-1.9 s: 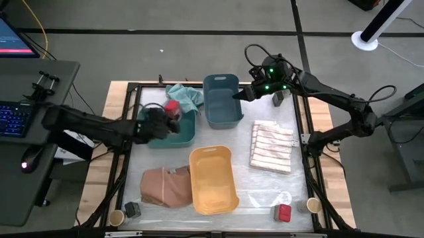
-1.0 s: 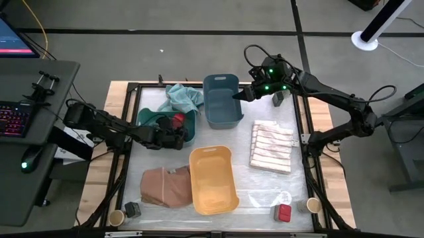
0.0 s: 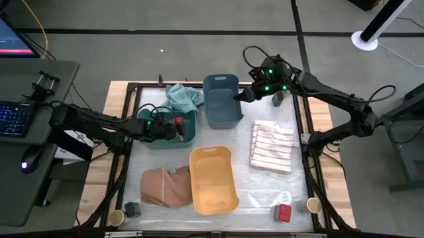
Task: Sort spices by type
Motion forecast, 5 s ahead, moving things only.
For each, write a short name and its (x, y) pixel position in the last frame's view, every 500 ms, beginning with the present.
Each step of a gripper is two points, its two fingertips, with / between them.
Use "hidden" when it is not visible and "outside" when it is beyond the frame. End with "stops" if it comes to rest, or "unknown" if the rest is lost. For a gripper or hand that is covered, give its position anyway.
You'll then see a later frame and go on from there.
red-lidded spice jar: (283, 213) (283, 213) (283, 213) (283, 213) (283, 213) (283, 213) (283, 213) (283, 213) (283, 213) (268, 199) (256, 181)
robot's left gripper: (175, 127)/(184, 127) (165, 119)/(172, 120) (171, 127)/(171, 127) (180, 123)/(180, 123) (178, 119)/(178, 119) (168, 101)/(168, 101) (175, 98)/(175, 98) (175, 92)/(175, 92) (175, 93)/(175, 93) (176, 95)/(176, 95) (177, 97)/(177, 97)
robot's right gripper: (233, 98)/(238, 96) (233, 98)/(238, 96) (233, 98)/(239, 96) (234, 98)/(239, 96) (234, 98)/(239, 95) (250, 136)/(257, 131) (270, 201)/(281, 200) (286, 211)/(287, 210) (288, 219)/(288, 219) (281, 210)/(281, 210) (256, 183)/(256, 183)

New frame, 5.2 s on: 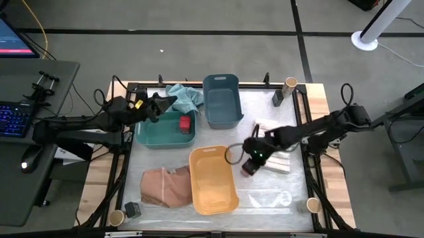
red-lidded spice jar: (248, 169) (244, 154) (242, 142) (242, 143) (244, 142) hidden hidden (187, 124) (182, 129) (183, 125) (187, 131)
striped folded towel: (272, 147) (272, 141) (273, 135) stops
robot's left gripper: (177, 97)/(177, 97) (177, 97)/(177, 97) (177, 97)/(177, 97) (177, 98)/(177, 98) (177, 99)/(177, 99) (177, 101)/(177, 101) (166, 88)/(166, 88) (166, 86)/(166, 86) (158, 88)/(158, 88) (169, 101)/(169, 101) (167, 111)/(167, 111)
robot's right gripper: (248, 169)/(248, 169) (240, 142)/(240, 142) (240, 140)/(240, 140) (241, 145)/(238, 134) (246, 145)/(240, 133) (245, 148)/(239, 137) (245, 141)/(241, 133) (203, 125)/(201, 114) (183, 132)/(183, 122) (184, 130)/(187, 122) (182, 131)/(189, 128)

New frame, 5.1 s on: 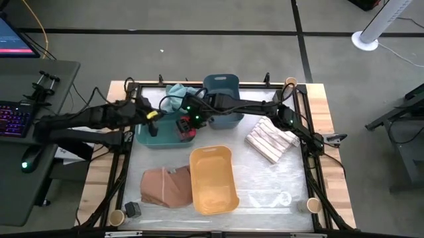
robot's left gripper: (167, 112)/(167, 112) (172, 133)/(172, 133) (178, 138)/(178, 138) (177, 138)/(177, 138) (179, 134)/(179, 134) (166, 130)/(166, 130) (177, 136)/(177, 136) (181, 138)/(181, 138) (176, 129)/(176, 129) (179, 127)/(179, 127) (174, 112)/(174, 112)
robot's right gripper: (182, 131)/(190, 129) (185, 130)/(193, 128) (184, 130)/(194, 129) (184, 130)/(193, 129) (179, 126)/(188, 124) (205, 115)/(213, 109) (223, 117)/(230, 108) (224, 114)/(232, 106) (222, 113)/(230, 106) (222, 113)/(230, 105) (226, 105)/(234, 98)

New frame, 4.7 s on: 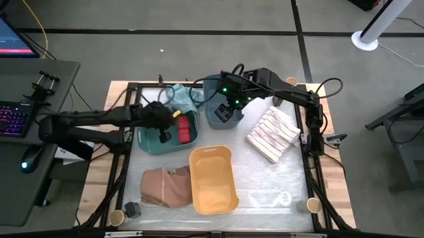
black-lidded spice jar: (278, 99) (278, 99) (278, 99) (278, 99) (278, 99) (273, 93) (252, 89) (232, 88) (231, 92) stops
robot's left gripper: (175, 124)/(175, 124) (168, 103)/(168, 103) (167, 104)/(167, 104) (166, 103)/(166, 103) stops
robot's right gripper: (222, 112)/(230, 104) (232, 97)/(241, 90) (265, 96)/(275, 93) (275, 94)/(285, 92) (272, 98)/(282, 96) (273, 97)/(278, 96) (240, 80)/(244, 80) (231, 87)/(235, 86) (228, 91)/(233, 91) (225, 91)/(233, 90) (229, 83)/(238, 81)

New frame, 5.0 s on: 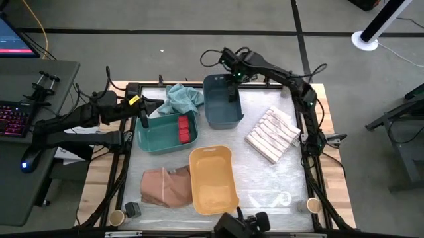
robot's left gripper: (164, 101)/(164, 101) (158, 161)/(158, 161) (132, 209)/(132, 209) (130, 214)/(130, 214) (129, 215)/(129, 215) (137, 210)/(137, 210) (135, 201)/(135, 201) (136, 195)/(131, 202) (144, 191)/(136, 205) (145, 192)/(137, 205) (143, 197)/(140, 201)
robot's right gripper: (229, 83)/(238, 81) (245, 77)/(254, 73) stops

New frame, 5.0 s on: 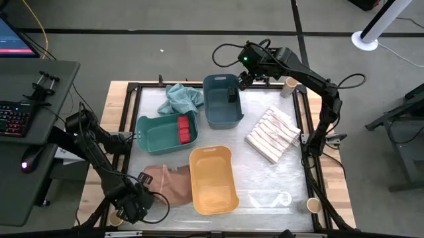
black-lidded spice jar: hidden hidden hidden (217, 87) (217, 87) (217, 86) (218, 94) (219, 99) stops
robot's left gripper: (143, 197)/(140, 201) (134, 187)/(132, 191) (176, 118)/(177, 122) (214, 85)/(216, 87) (214, 91)/(218, 91) (208, 87)/(213, 88) (209, 87)/(216, 88) (196, 79)/(202, 83) (178, 95)/(184, 97) (181, 93)/(186, 97) (182, 93)/(187, 96)
robot's right gripper: (244, 77)/(253, 71) (244, 77)/(253, 71) (246, 77)/(254, 71) (254, 68)/(264, 65) (254, 67)/(264, 65) (254, 67)/(264, 65) (254, 67)/(264, 65) (237, 75)/(246, 72) (218, 90)/(225, 86) (213, 99)/(220, 97) (214, 105)/(222, 103)

